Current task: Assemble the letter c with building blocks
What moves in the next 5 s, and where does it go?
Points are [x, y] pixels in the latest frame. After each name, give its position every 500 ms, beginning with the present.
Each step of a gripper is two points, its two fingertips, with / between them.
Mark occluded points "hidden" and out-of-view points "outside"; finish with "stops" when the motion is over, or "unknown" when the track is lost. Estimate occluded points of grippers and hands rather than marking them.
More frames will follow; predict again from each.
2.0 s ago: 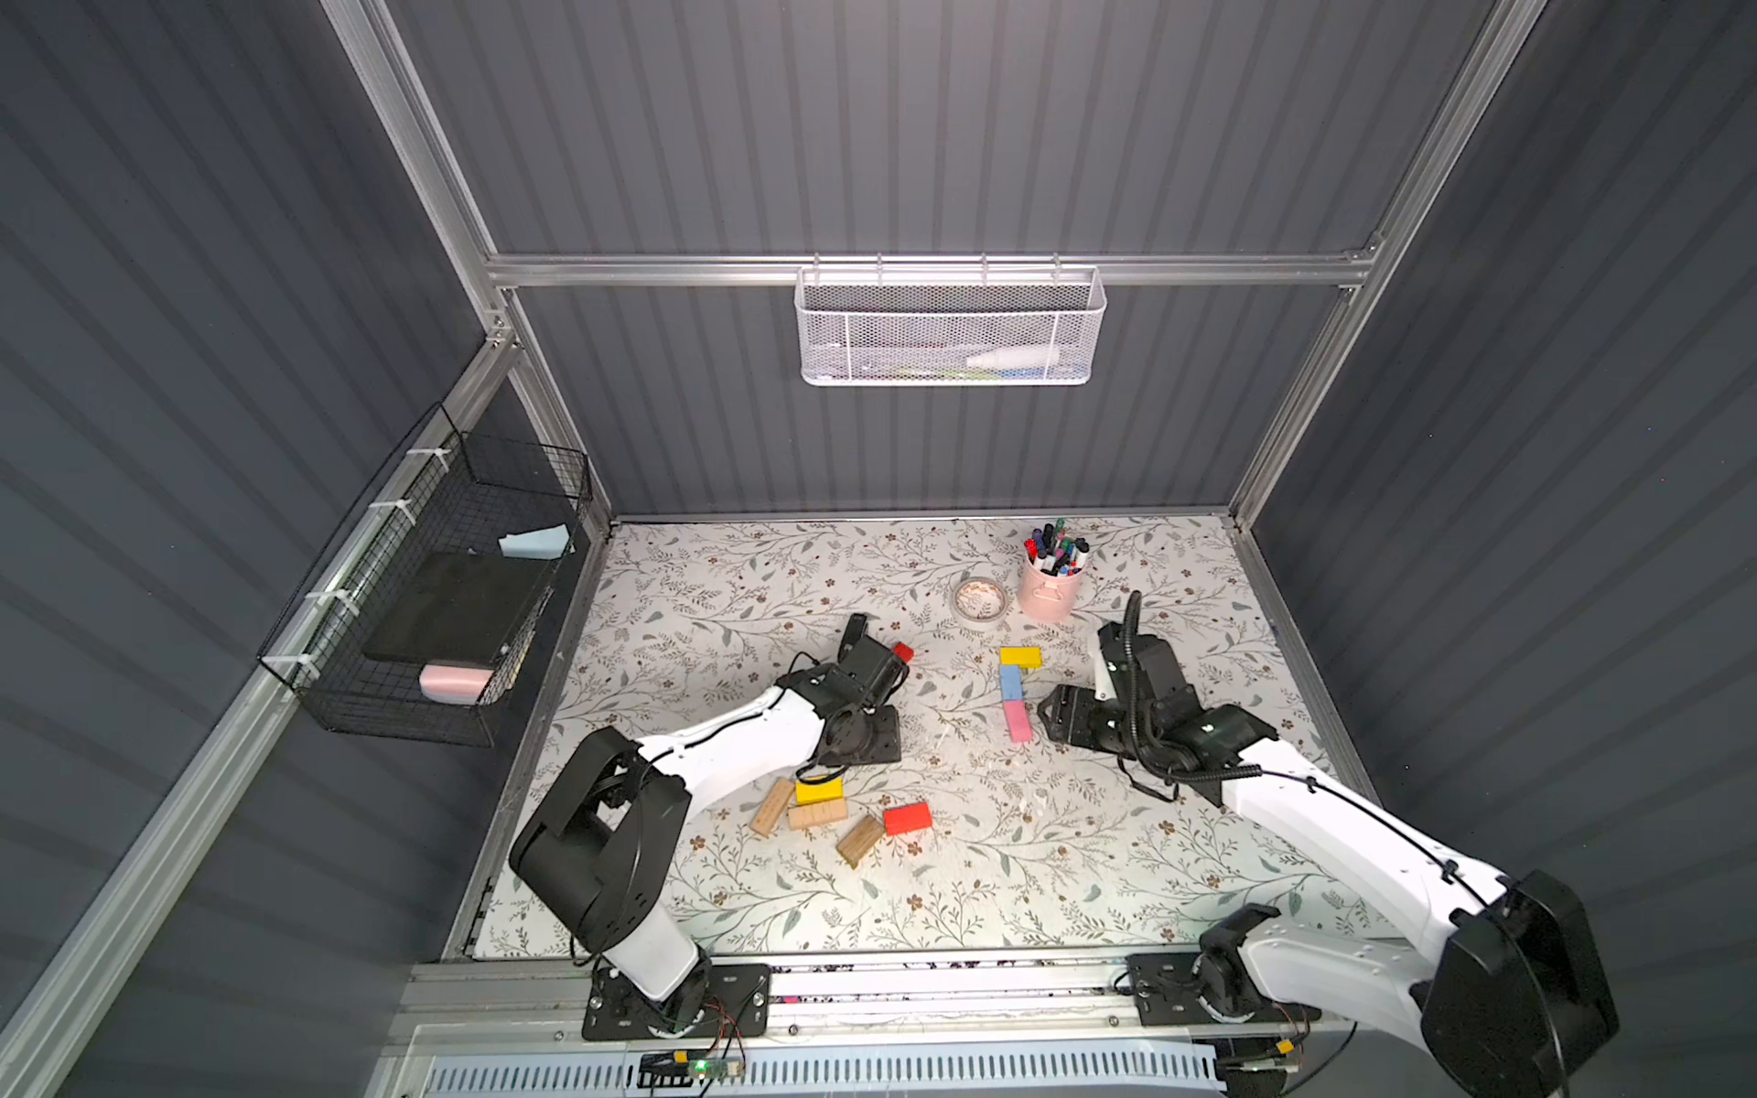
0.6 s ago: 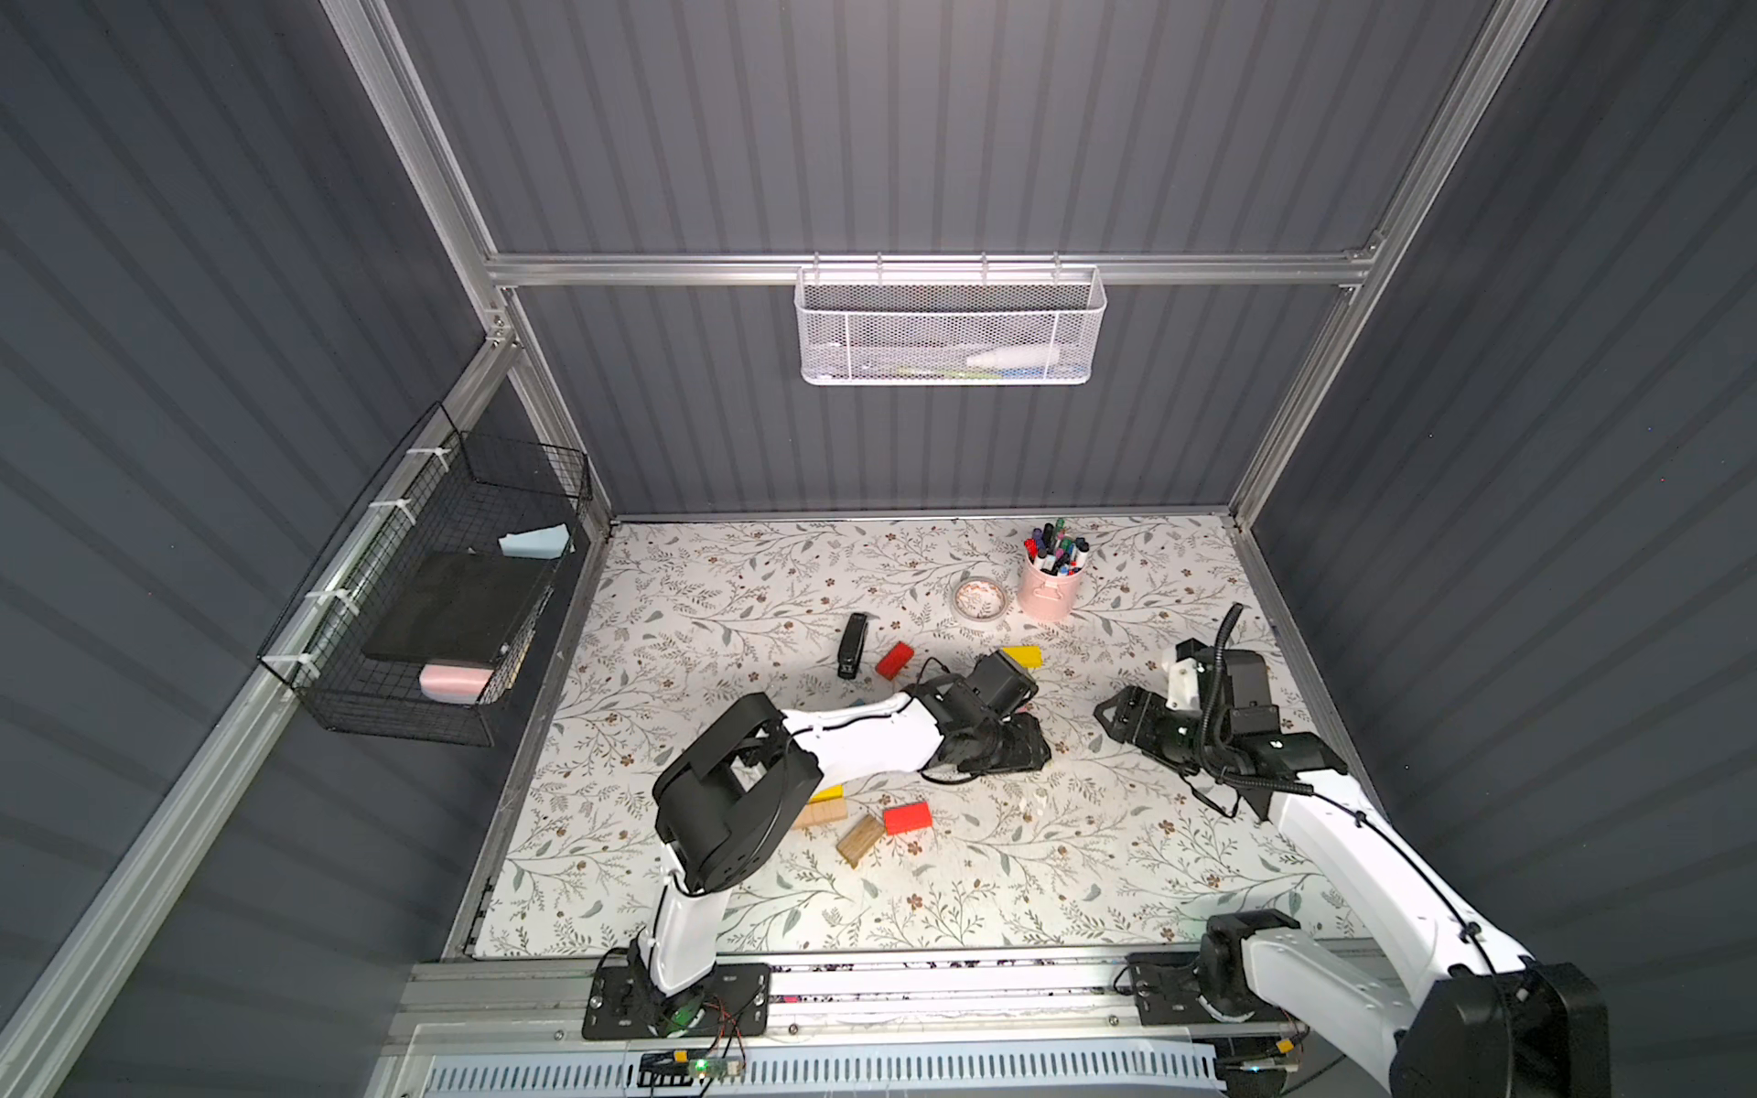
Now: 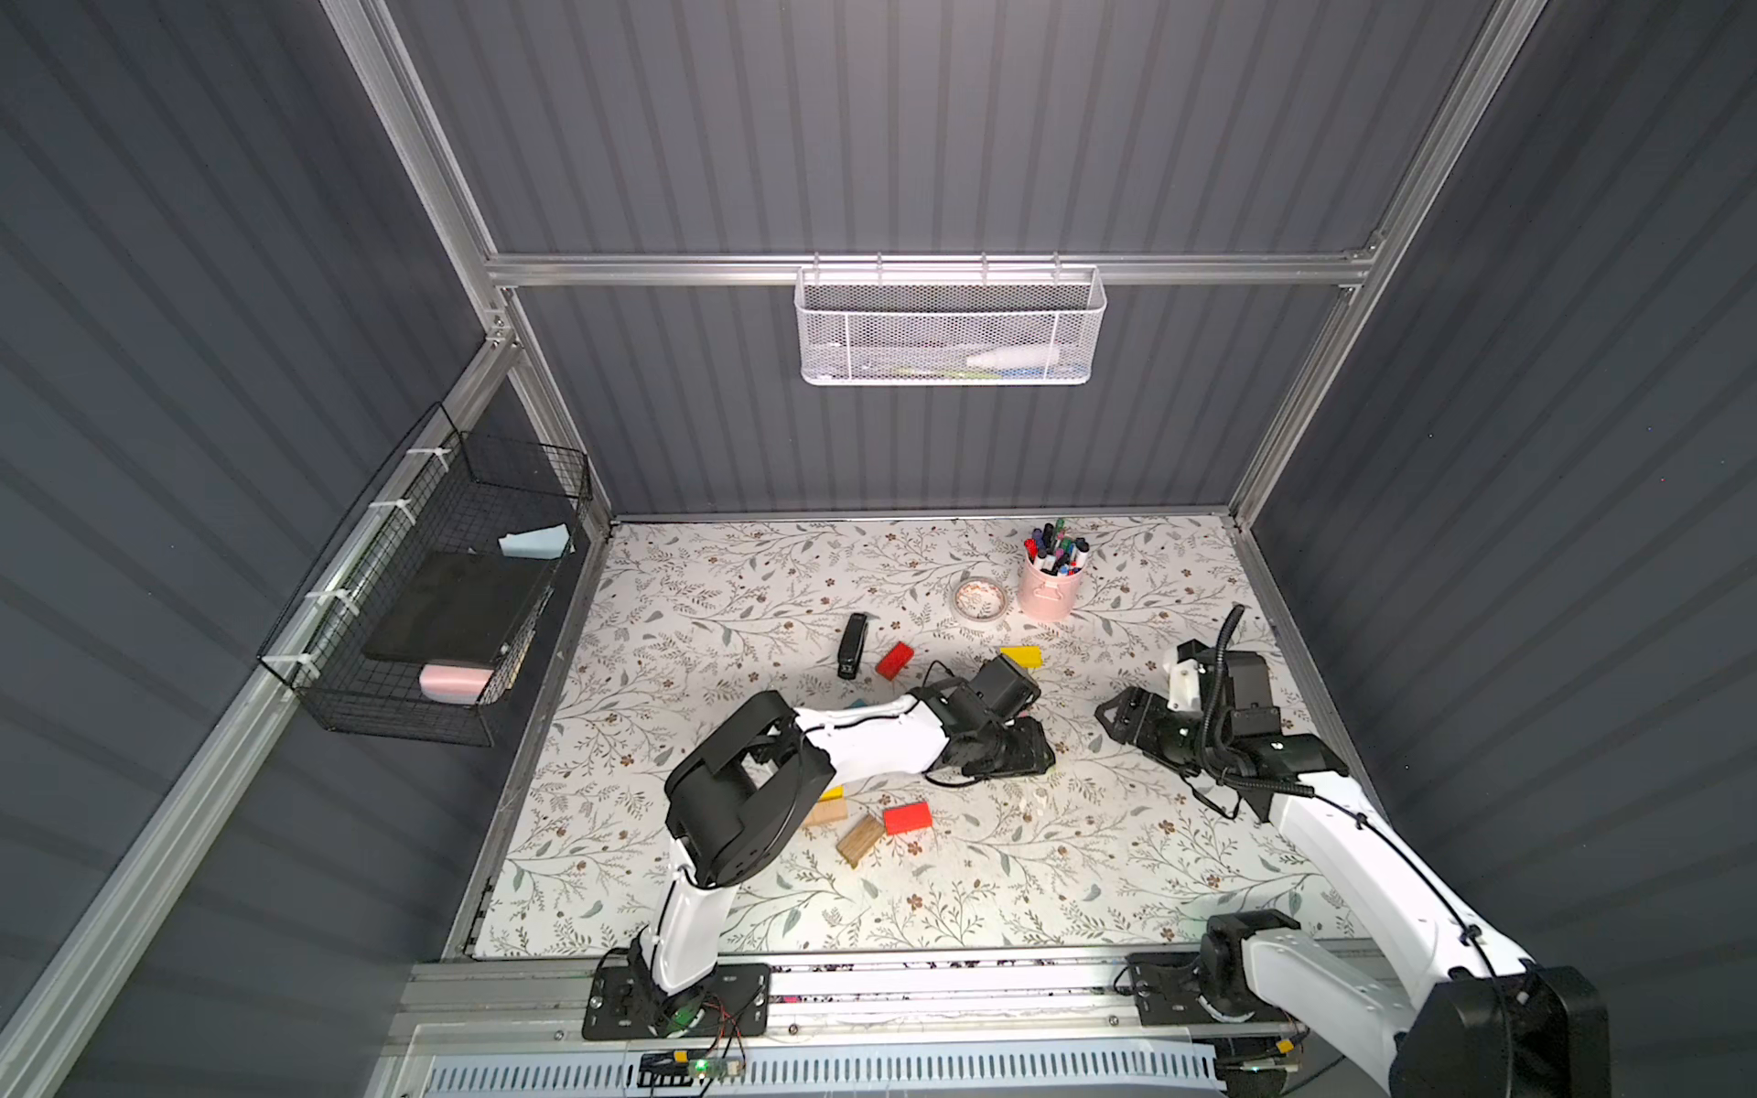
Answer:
robot's left gripper: [1016, 766]/[1051, 762] [1015, 769]/[1059, 764] [1004, 774]/[1050, 770] [937, 780]/[983, 784] [913, 765]/[953, 774] stops
robot's right gripper: [1098, 712]/[1138, 734] [1098, 712]/[1138, 734] [1089, 724]/[1125, 742] [1051, 754]/[1092, 772] [1032, 769]/[1082, 788] [1023, 768]/[1075, 785] [1027, 776]/[1072, 786] [1025, 773]/[1068, 772] [1019, 760]/[1060, 756] stops

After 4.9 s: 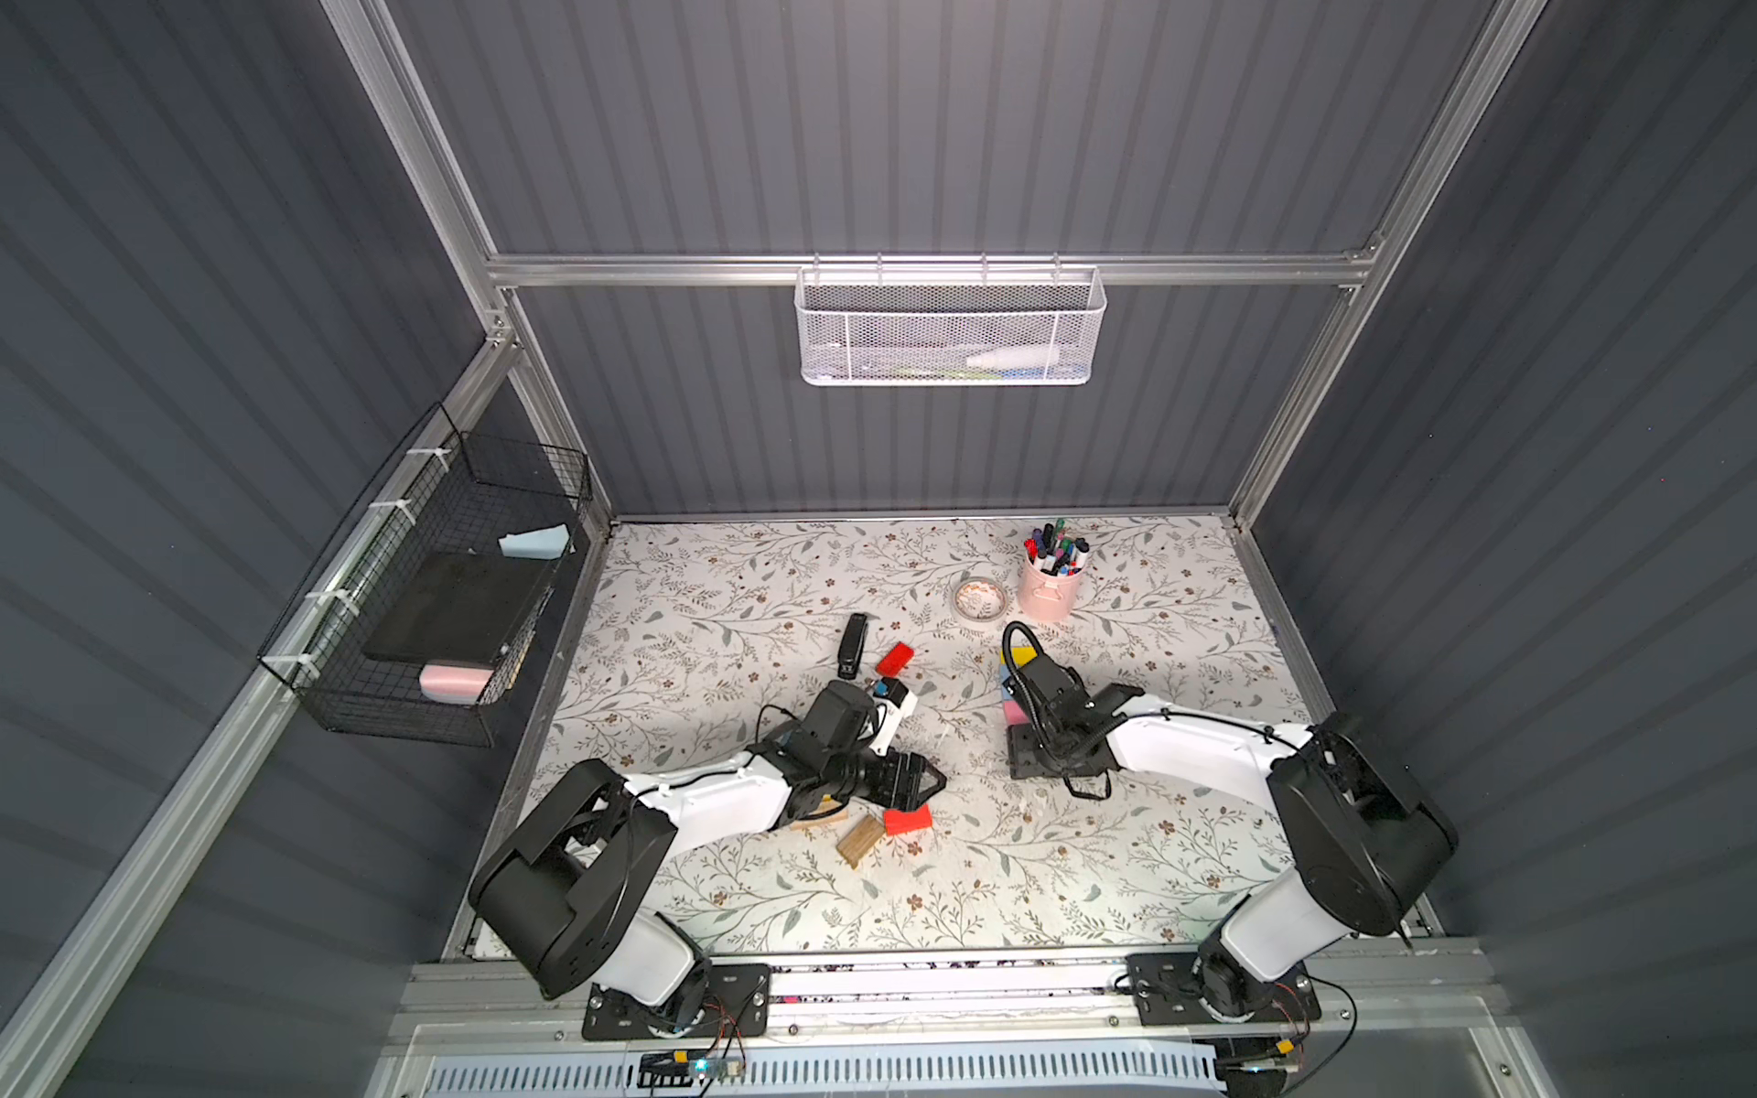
robot's right gripper: [1016, 758]/[1060, 756] [1017, 758]/[1061, 755] [1018, 755]/[1063, 753] [1014, 750]/[1059, 747] [1014, 751]/[1058, 748] [1016, 749]/[1057, 746] [1016, 747]/[1058, 744] [1016, 747]/[1059, 744] [1012, 743]/[1058, 739] [1010, 736]/[1059, 733] [1029, 714]/[1070, 719]

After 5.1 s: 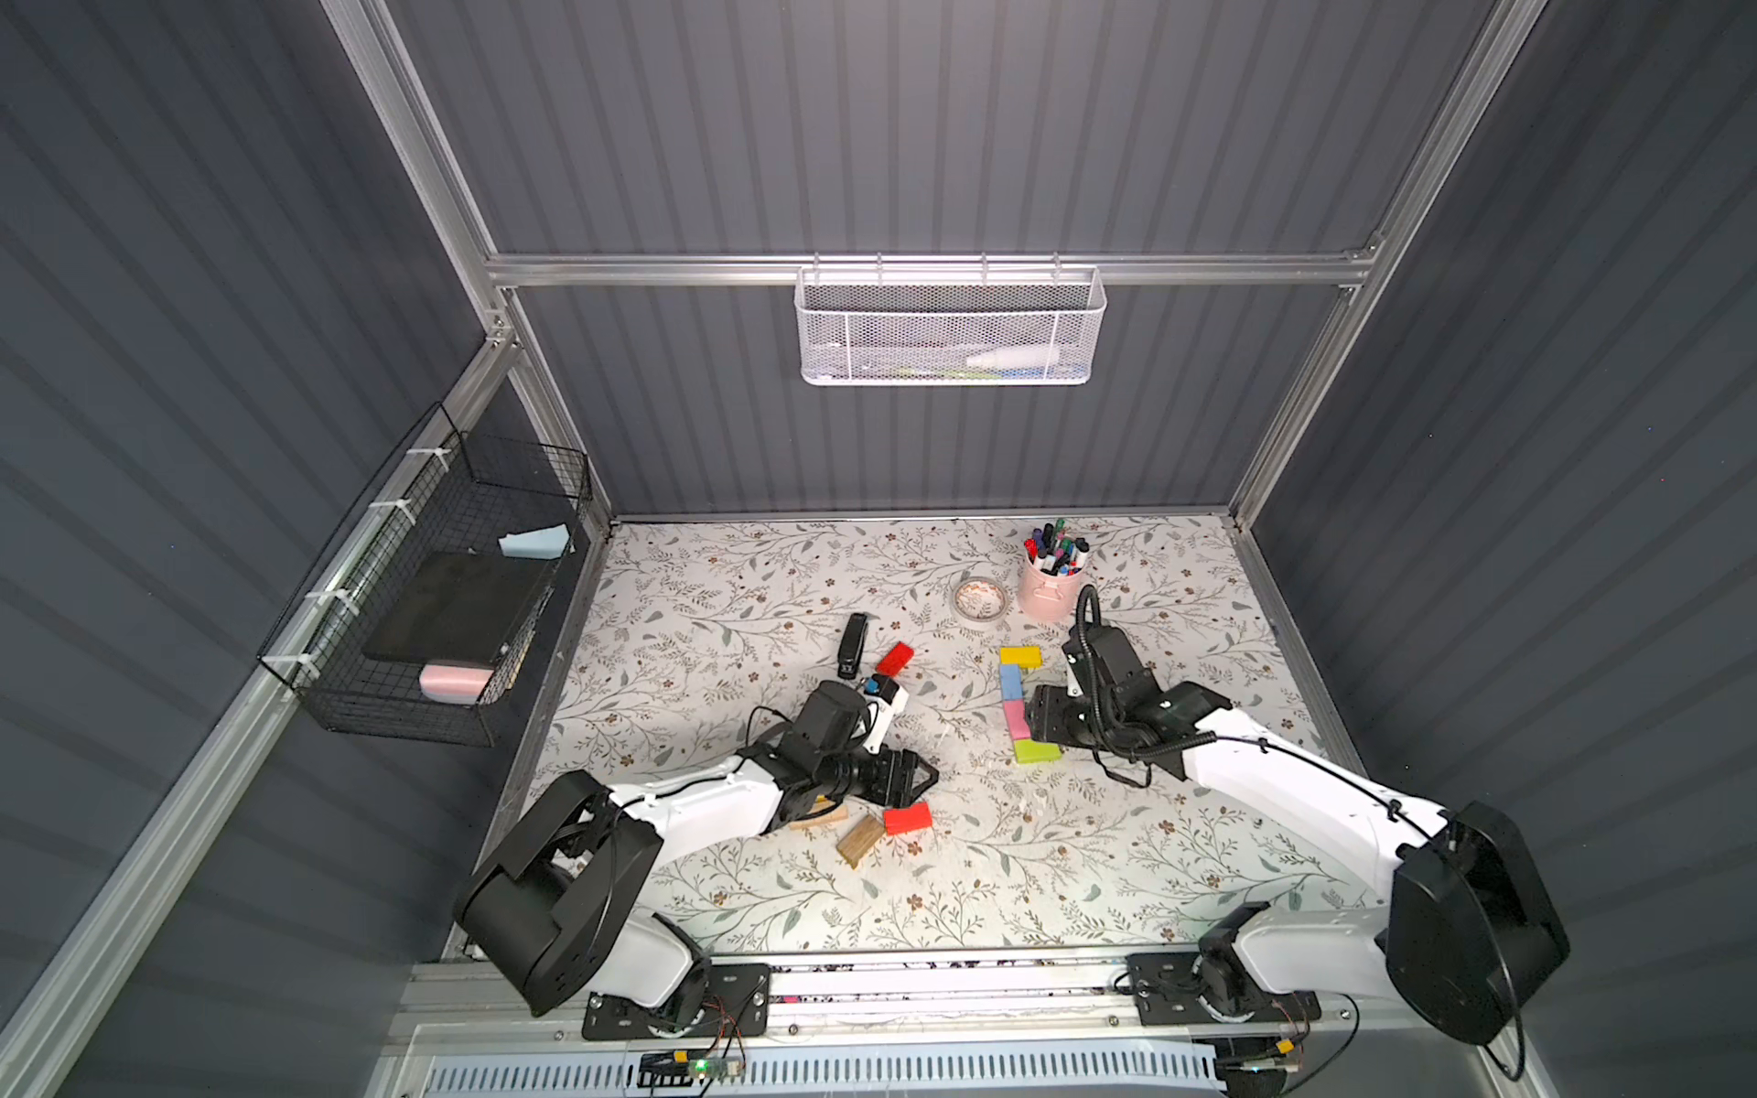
teal block: hidden hidden hidden hidden hidden hidden hidden [909, 694] [936, 706] [967, 720] [981, 726]
robot's left gripper: [898, 765]/[935, 776] [861, 749]/[905, 755] [808, 748]/[860, 745] [773, 749]/[814, 742] [773, 745]/[812, 741] [786, 736]/[807, 733] [809, 714]/[825, 713] [894, 698]/[908, 705] [935, 697]/[945, 709] [966, 717]/[972, 733] [979, 727]/[984, 744]
robot's right gripper: [1026, 714]/[1064, 720] [996, 741]/[1031, 743] [988, 749]/[1023, 749] [990, 749]/[1022, 747] [990, 747]/[1022, 745] [989, 740]/[1020, 737] [993, 724]/[1022, 727] [997, 720]/[1020, 729] [998, 727]/[1015, 736] [991, 733]/[1004, 742] [988, 741]/[1000, 748]

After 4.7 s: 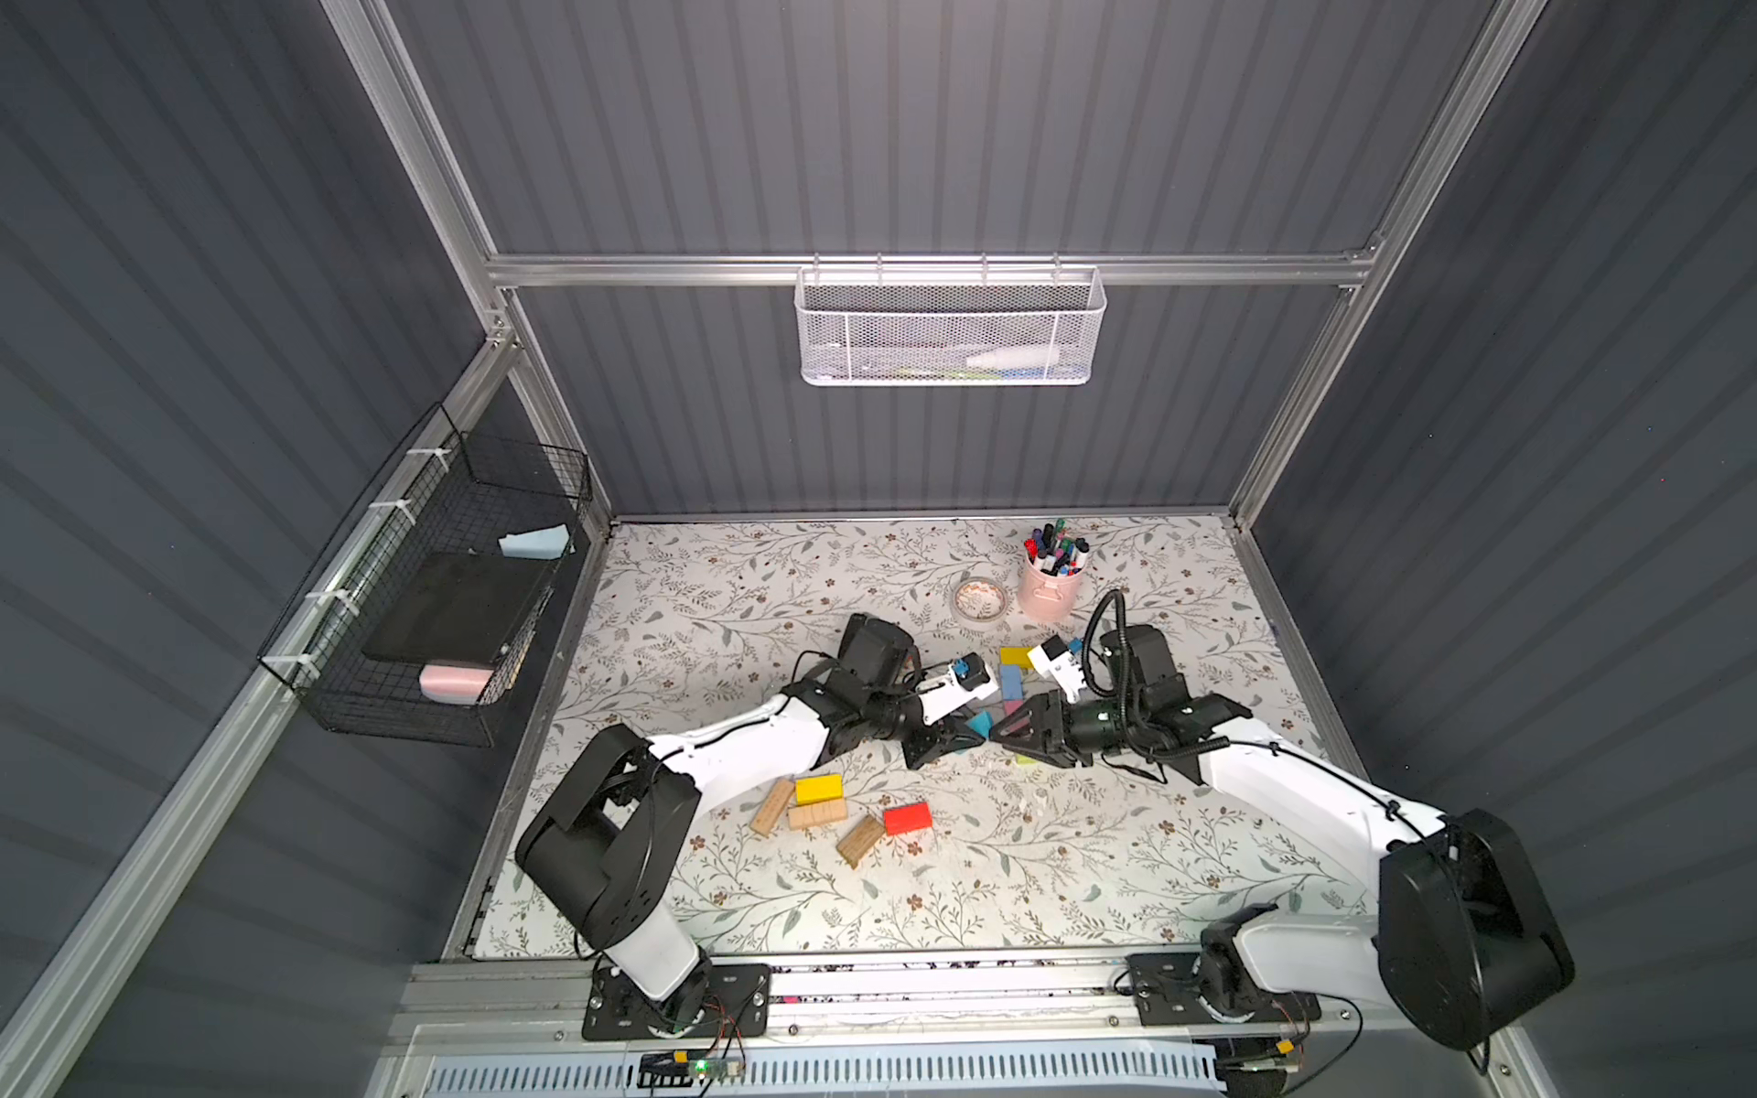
teal block: [977, 725] [983, 727] [986, 727] [991, 724] [1041, 692] [1085, 660] [1071, 652] stops
robot's left gripper: [976, 723]/[981, 740] [979, 729]/[984, 747] [981, 732]/[986, 751] [979, 722]/[990, 763] [952, 693]/[973, 725] stops
robot's right gripper: [991, 735]/[1003, 743] [985, 742]/[995, 749] [987, 738]/[994, 743] [992, 731]/[997, 734] [1070, 674]/[1076, 678] [1096, 661]/[1101, 665] [1081, 653]/[1085, 656] [1079, 651]/[1083, 654] [1076, 649]/[1081, 656] [1077, 647]/[1086, 659] [1093, 634]/[1103, 642]

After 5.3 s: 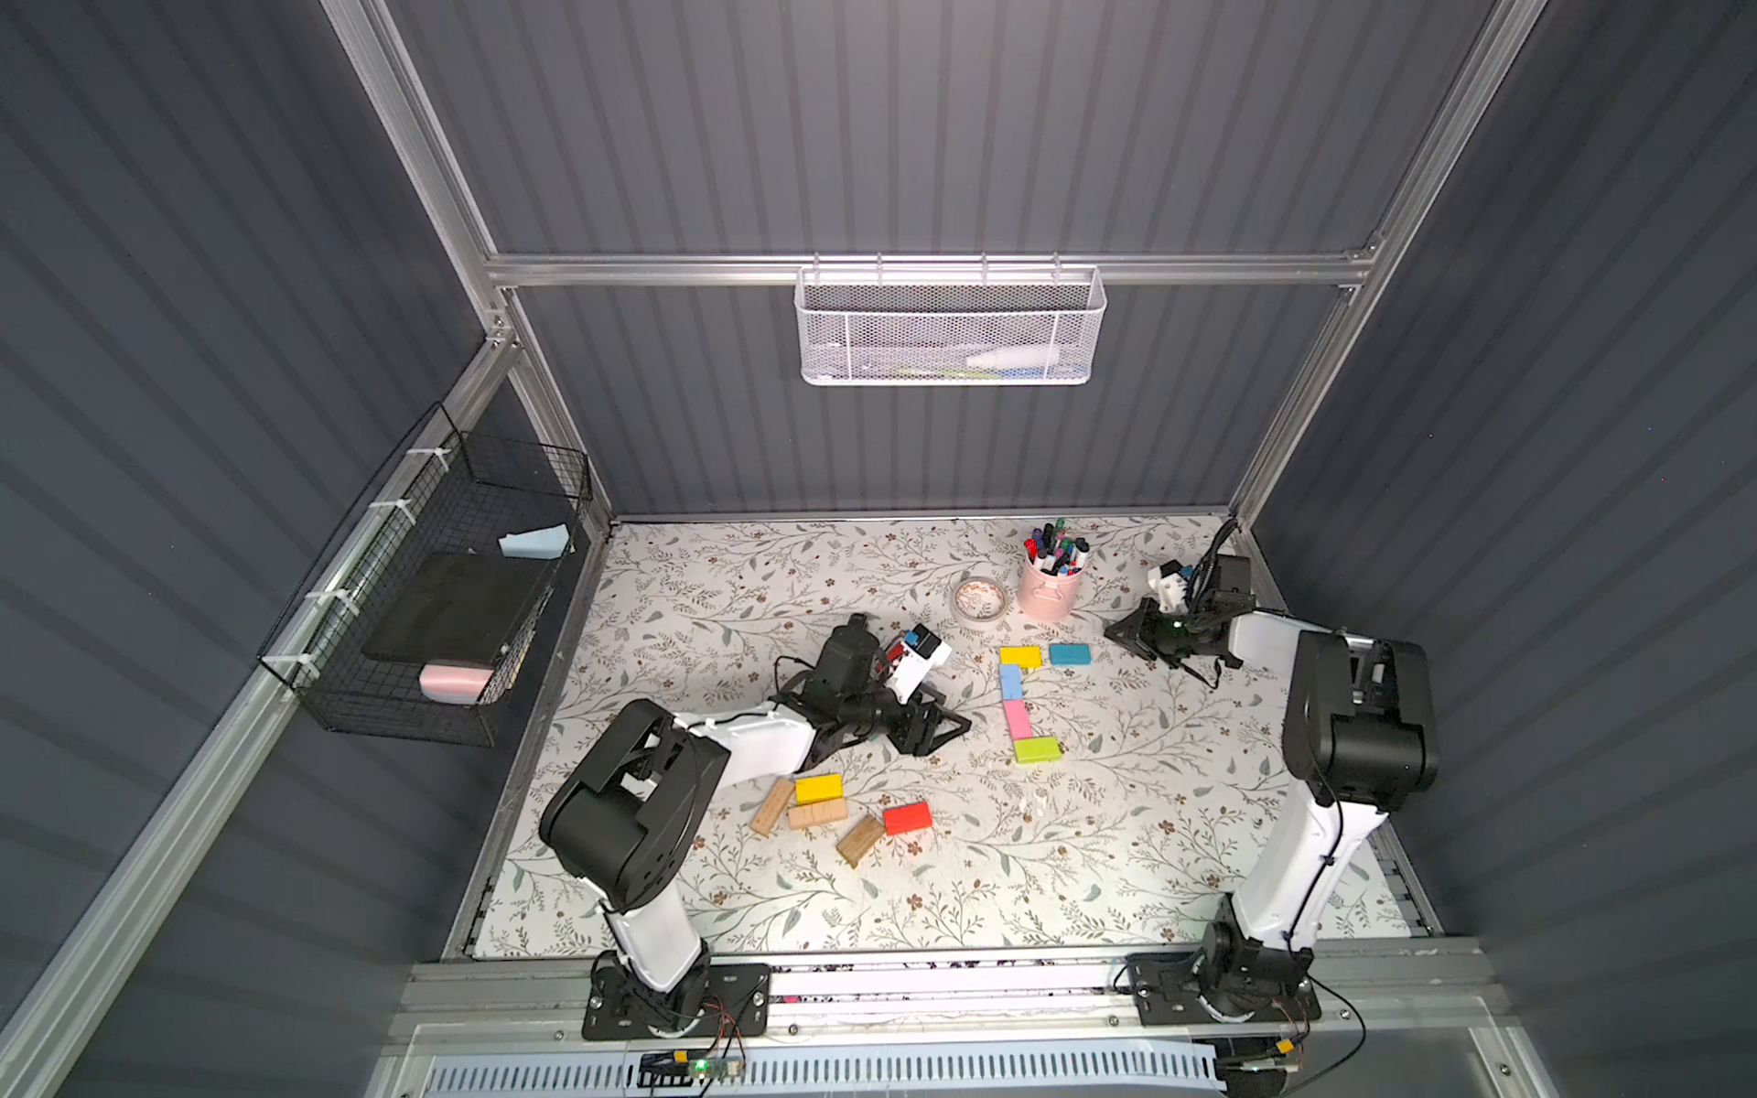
robot's left gripper: [947, 703]/[969, 727] [947, 703]/[969, 726] [947, 703]/[969, 726] [947, 702]/[969, 726] [947, 701]/[970, 724] [947, 701]/[970, 725] [947, 701]/[970, 725] [947, 701]/[970, 725] [940, 698]/[966, 719] [900, 691]/[941, 700] [838, 704]/[891, 691]
robot's right gripper: [1105, 634]/[1106, 635] [1098, 650]/[1099, 650] [1092, 650]/[1093, 651] [1089, 649]/[1089, 650] [1081, 656]/[1081, 657] [1081, 650]/[1081, 651] [1079, 651]/[1080, 651] [1078, 645]/[1079, 645] [1089, 635]/[1104, 646] [1024, 659]/[1058, 668] [997, 703]/[1037, 707]

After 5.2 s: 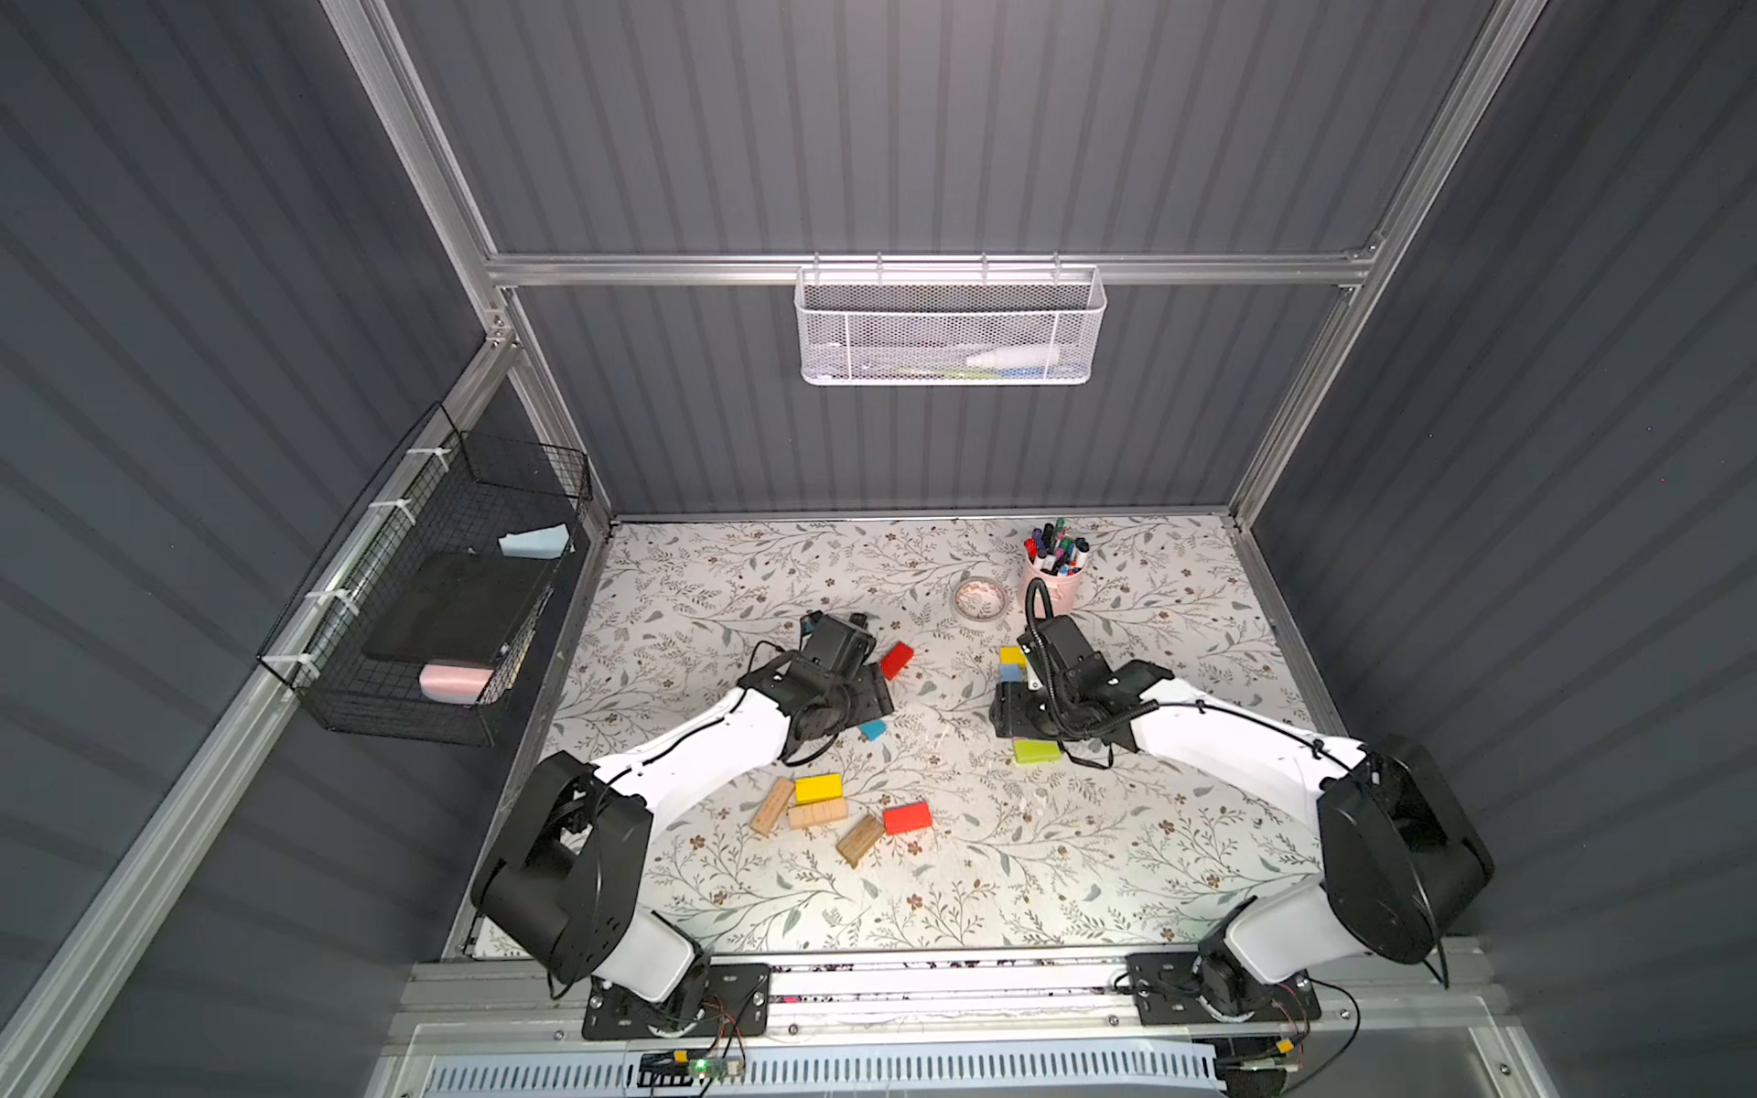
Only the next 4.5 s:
teal block: [865, 719] hidden hidden [865, 719] [876, 719] [919, 697] [956, 703] [969, 711] [976, 718] [983, 725]
robot's left gripper: [836, 710]/[884, 693] [839, 729]/[878, 713] [853, 724]/[883, 712] [856, 714]/[879, 709] [874, 714]/[889, 716] [916, 689]/[930, 697] [956, 696]/[966, 711] [967, 716]/[975, 731] [979, 721]/[986, 737] [981, 719]/[993, 748]
robot's right gripper: [991, 714]/[1033, 717] [997, 719]/[1030, 721] [1001, 713]/[1031, 716] [1004, 718]/[1032, 720] [988, 737]/[1018, 742] [1000, 731]/[1018, 742] [990, 736]/[1003, 747] [990, 728]/[998, 736] stops

